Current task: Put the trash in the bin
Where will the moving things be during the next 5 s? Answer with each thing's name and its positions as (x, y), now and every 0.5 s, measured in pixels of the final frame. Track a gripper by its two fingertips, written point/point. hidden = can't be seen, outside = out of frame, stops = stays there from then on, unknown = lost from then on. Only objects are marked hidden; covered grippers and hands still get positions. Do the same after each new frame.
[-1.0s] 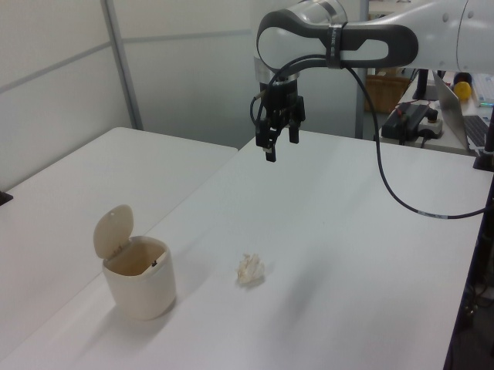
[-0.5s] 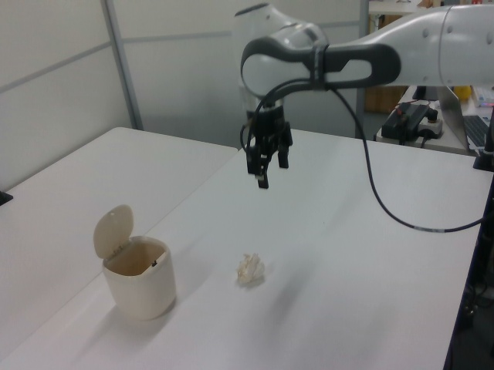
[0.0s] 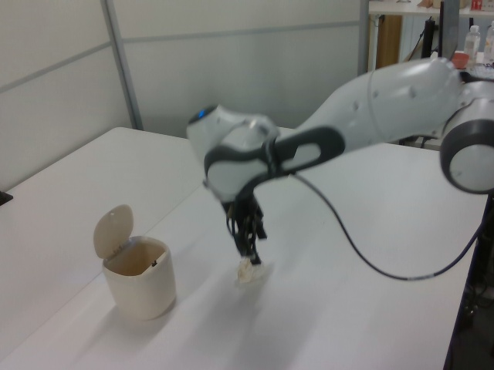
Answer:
crumpled white tissue: (250, 270) (249, 271) (249, 263) (233, 219) (158, 231) hidden hidden hidden hidden hidden hidden
gripper: (263, 241)/(257, 265) (258, 260)/(256, 270) (255, 256)/(255, 257) (245, 213)/(244, 213) (172, 229)/(172, 230) (153, 248)/(147, 255) (198, 216)/(181, 235) (272, 160)/(252, 180) (288, 146)/(267, 164) stops

